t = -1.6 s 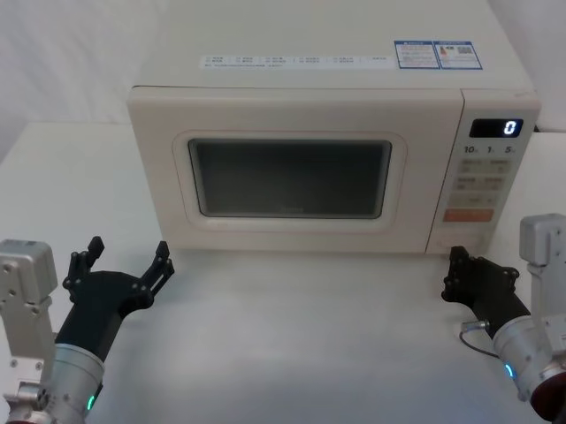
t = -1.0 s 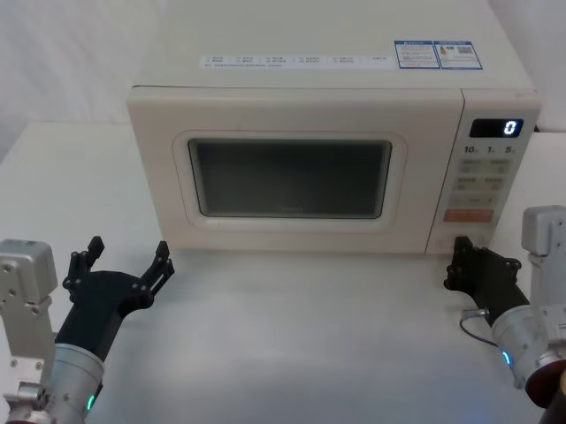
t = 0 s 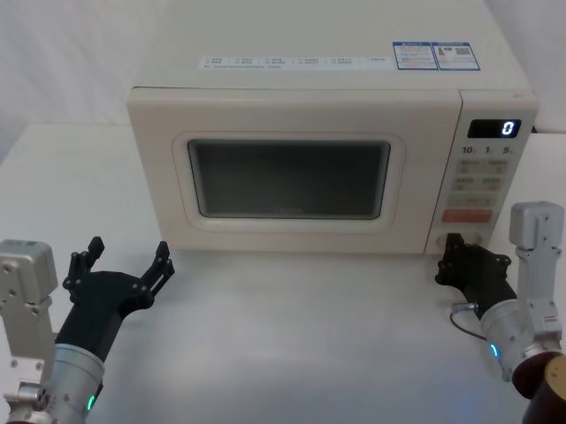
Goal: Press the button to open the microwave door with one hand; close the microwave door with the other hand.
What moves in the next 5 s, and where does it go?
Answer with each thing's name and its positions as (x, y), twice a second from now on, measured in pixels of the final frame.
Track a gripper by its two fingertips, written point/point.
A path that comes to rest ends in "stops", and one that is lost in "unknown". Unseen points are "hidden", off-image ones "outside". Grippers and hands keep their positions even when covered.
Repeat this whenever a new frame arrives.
cream microwave door with window: (294, 169) (265, 205) (236, 241) (187, 269) (182, 267) stops
right gripper: (451, 234)/(457, 234) (453, 234)/(459, 234) (454, 233)/(461, 233) (458, 234)/(466, 234) (461, 235)/(467, 235) (460, 238)/(466, 238) (487, 239)/(494, 238) (515, 236)/(522, 235) (543, 221)/(550, 220) (539, 218)/(557, 215) (526, 219)/(559, 212)

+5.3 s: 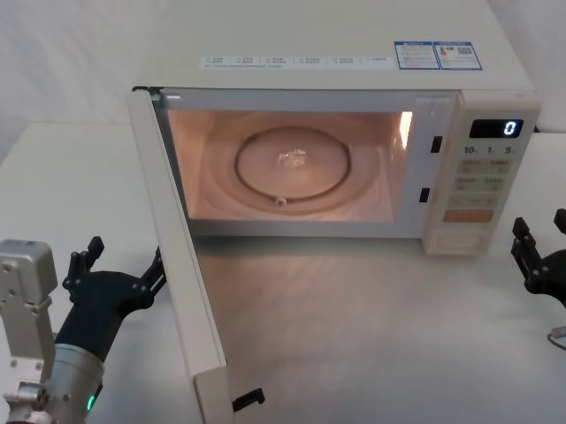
left gripper: (97, 238)/(164, 243) (97, 238)/(164, 243) (102, 238)/(159, 242) (116, 240)/(145, 242) (124, 242)/(135, 243) (138, 225)/(145, 226) (136, 206)/(143, 208) (118, 196)/(126, 198) (118, 194)/(126, 196) (113, 194)/(122, 197) (101, 196)/(110, 198)
right gripper: (519, 219)/(561, 210) (506, 223)/(564, 208) stops

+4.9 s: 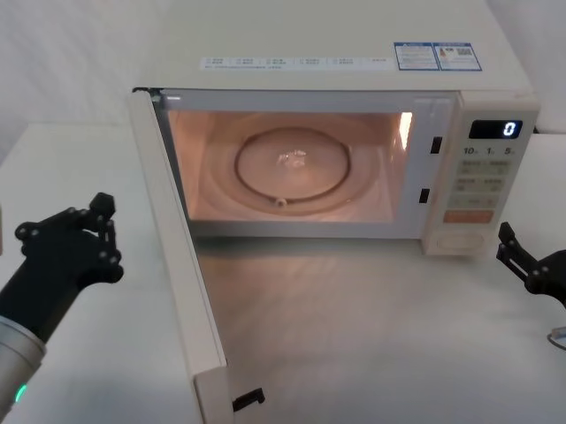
cream microwave door with window: (182, 267) (182, 267) (213, 257) (252, 245) (285, 230) (292, 213) (296, 199) (297, 188) (297, 182) (297, 179) (296, 177)
left gripper: (102, 194)/(111, 197) (97, 202)/(106, 204) (146, 197)/(155, 200) (209, 189)/(217, 192) (270, 179)/(277, 184) (320, 170)/(327, 176) (366, 164)/(373, 170) (372, 151)/(379, 156) (363, 137)/(371, 142) (368, 136)/(375, 141) (372, 135)/(379, 140)

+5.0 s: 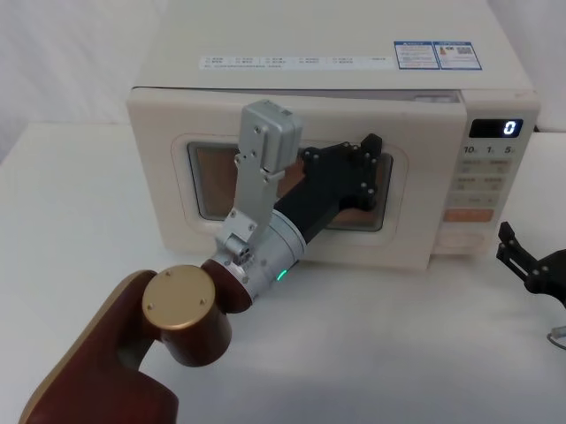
left gripper: (372, 135)/(379, 140) (369, 128)/(377, 133) (367, 128)/(374, 133) (376, 149)/(383, 154) (379, 182)/(386, 187) (334, 200)/(341, 204) (237, 210)/(244, 213) (147, 223)/(154, 225) (104, 235)/(116, 236) (88, 233)/(120, 236) (80, 231)/(131, 236)

